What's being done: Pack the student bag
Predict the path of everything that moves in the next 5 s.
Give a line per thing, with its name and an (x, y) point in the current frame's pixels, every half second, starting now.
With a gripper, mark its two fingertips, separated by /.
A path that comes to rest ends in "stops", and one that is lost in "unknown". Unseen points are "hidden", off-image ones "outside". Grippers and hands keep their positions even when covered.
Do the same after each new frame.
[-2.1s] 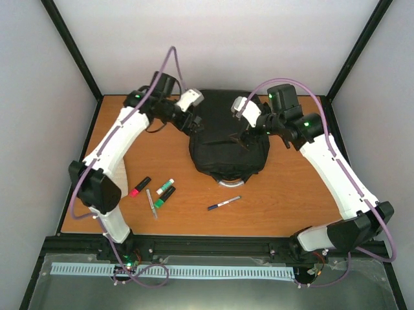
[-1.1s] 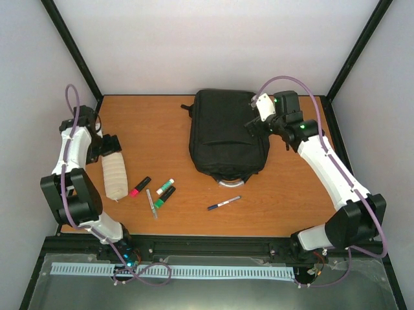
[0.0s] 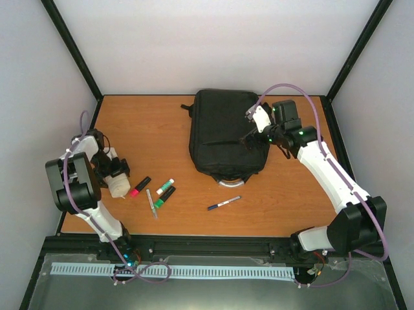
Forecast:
beige pencil case: (115, 172) (113, 163) (131, 150) (147, 147) (150, 150) (152, 151) (156, 152) (156, 150) (158, 143) (164, 139) (166, 143)
robot's left gripper: (107, 187)/(128, 176) (112, 180)/(124, 174) (126, 154)/(137, 152) (139, 160)/(155, 161) (136, 163)/(157, 163) (142, 165)/(161, 162) (142, 165)/(163, 165) (145, 166)/(160, 169) (149, 153)/(161, 156) (156, 159)/(166, 163) (158, 161)/(168, 165)
robot's right gripper: (239, 141)/(257, 126) (240, 145)/(258, 130) (240, 144)/(258, 129) (240, 147)/(258, 132) (241, 147)/(258, 132) (240, 147)/(258, 132) (240, 148)/(257, 133) (240, 149)/(256, 134) (235, 164)/(241, 147) (232, 172)/(235, 154) (230, 161)/(232, 154)

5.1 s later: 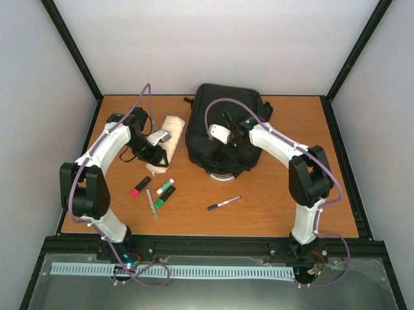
black backpack: (226, 130) (221, 127) (221, 127) (222, 126) (223, 126) (223, 125) (224, 125) (226, 126) (228, 130) (231, 128) (234, 128)
beige pencil case: (166, 145) (168, 150) (183, 150) (196, 148) (208, 141) (215, 136) (218, 134) (222, 136) hidden (230, 138) (236, 139)
robot's left gripper: (158, 162)/(168, 166) (158, 167)/(165, 173) (173, 170)/(178, 178) (184, 159)/(192, 163) (209, 157)/(217, 154) (221, 145)/(231, 135) (217, 148)/(229, 136) (202, 160)/(214, 151) (191, 172)/(203, 168) (193, 179)/(205, 181) (183, 159)/(190, 170)
robot's right gripper: (225, 150)/(226, 146) (215, 122)/(215, 121) (214, 117)/(215, 117) (214, 116)/(214, 116) (214, 115)/(215, 115) (213, 118)/(214, 117) (214, 119)/(214, 118) (218, 125)/(218, 125) (224, 142)/(224, 141) (229, 129)/(229, 129) (236, 136)/(236, 136)

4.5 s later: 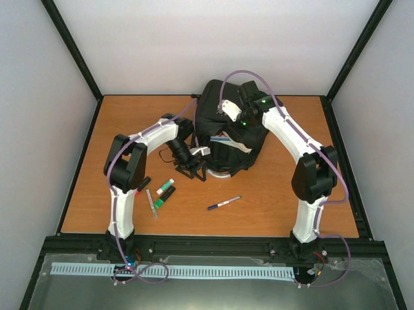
black backpack: (232, 128) (234, 129) (238, 132) stops
robot's left gripper: (193, 179)/(205, 181) (182, 158)/(189, 168) (182, 144)/(188, 150) (191, 144)/(196, 150) (196, 145)/(201, 151) (200, 148)/(201, 151) (199, 156)/(199, 156) (201, 167)/(201, 167) (205, 170)/(205, 171) (213, 175)/(213, 175) (208, 169)/(211, 173)
robot's right gripper: (229, 129)/(229, 129) (237, 138)/(238, 137) (244, 153)/(246, 149) (237, 141)/(243, 130) (226, 132)/(232, 124) (230, 134)/(236, 127) (230, 136)/(236, 130) (230, 136)/(236, 131) (229, 137)/(235, 131) (230, 136)/(235, 131) (238, 136)/(245, 128)

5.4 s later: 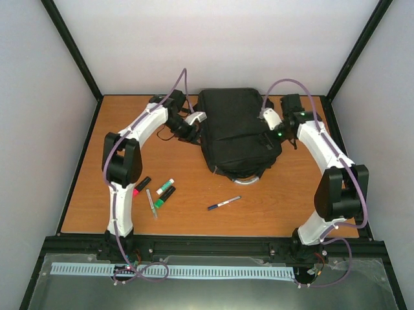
black backpack: (239, 134) (239, 134) (234, 134) (233, 134) (232, 134) (232, 134) (232, 134) (231, 134) (230, 133) (230, 131) (232, 129)
robot's left gripper: (197, 144)/(207, 146) (205, 152)/(214, 152) (221, 170)/(230, 172) (209, 174)/(218, 178) (198, 150)/(208, 162) (202, 126)/(218, 136) (208, 150)/(214, 162) (220, 169)/(216, 182) (231, 163)/(226, 177) (233, 170)/(230, 177) (247, 157)/(247, 158)
robot's right gripper: (260, 143)/(272, 135) (264, 139)/(277, 135) (255, 131)/(266, 126) (262, 125)/(275, 119) (262, 155)/(273, 147) (253, 172)/(259, 164) (256, 153)/(264, 148) (257, 154)/(265, 149) (261, 161)/(270, 157) (265, 164)/(275, 160) (266, 167)/(275, 162)

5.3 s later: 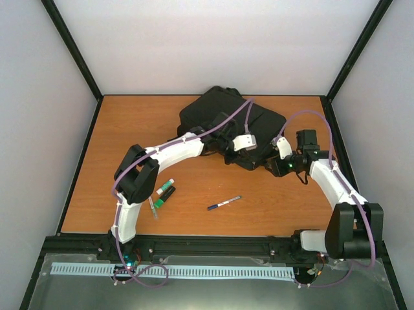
black backpack: (232, 127) (234, 127) (234, 127) (234, 127) (234, 127) (233, 127) (233, 127) (233, 128) (233, 130) (230, 134) (226, 138)
robot's left gripper: (248, 157)/(248, 158) (250, 154)/(250, 154) (250, 151)/(250, 152) (249, 152)/(249, 152) (247, 154)/(247, 154) (247, 154)/(247, 154) (246, 154)/(246, 154) (247, 153)/(247, 154) (245, 158)/(245, 158) (238, 168)/(238, 168) (218, 172)/(218, 172)
robot's right gripper: (266, 167)/(274, 163) (260, 166)/(267, 162) (256, 166)/(262, 162) (260, 162)/(261, 162) (260, 166)/(263, 164) (254, 164)/(259, 161) (253, 162)/(255, 161) (255, 165)/(255, 165) (258, 170)/(259, 170) (268, 174)/(268, 174) (270, 175)/(271, 174)

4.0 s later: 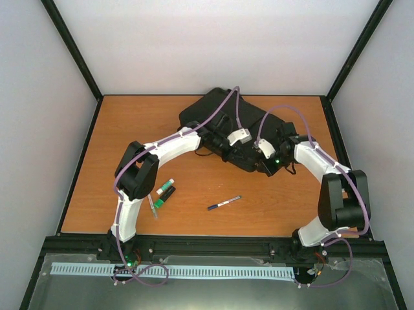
black backpack: (233, 130) (229, 134) (226, 138) (222, 137) (218, 136) (214, 136) (214, 136) (214, 136) (213, 137) stops
robot's left gripper: (245, 158)/(245, 159) (238, 169)/(238, 169) (217, 172)/(217, 172) (194, 161)/(196, 165) (200, 155)/(202, 165) (213, 159)/(215, 169) (215, 157)/(216, 164) (216, 161)/(216, 161) (214, 162)/(214, 162) (211, 166)/(211, 166) (210, 165)/(210, 167)
robot's right gripper: (259, 170)/(259, 170) (268, 174)/(268, 174) (270, 175)/(270, 174) (248, 172)/(248, 172) (231, 175)/(231, 175) (231, 177)/(231, 176) (232, 176)/(232, 176) (235, 175)/(235, 174) (248, 176)/(249, 176) (254, 167)/(254, 167) (254, 159)/(255, 158)

